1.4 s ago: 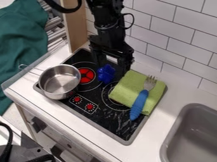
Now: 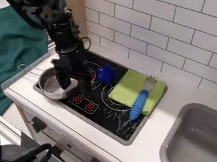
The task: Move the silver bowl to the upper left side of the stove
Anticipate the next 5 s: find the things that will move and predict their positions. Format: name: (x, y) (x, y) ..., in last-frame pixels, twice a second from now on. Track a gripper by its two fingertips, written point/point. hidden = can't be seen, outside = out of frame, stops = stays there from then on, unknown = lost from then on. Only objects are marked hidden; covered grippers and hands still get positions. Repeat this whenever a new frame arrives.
silver pan with wire handle: (59, 82) (59, 82) (59, 82) (60, 87) (73, 72) (84, 57) (86, 55) (86, 56) (85, 58) stops
black robot gripper: (65, 89)/(84, 97) (68, 90)/(81, 96) (70, 90)/(77, 95) (73, 92)/(78, 95) (87, 76)/(93, 78) (98, 61)/(103, 63) (100, 59)/(104, 61) (99, 59)/(103, 61) (98, 61)/(103, 63) (99, 62)/(103, 64) (99, 62)/(104, 65)

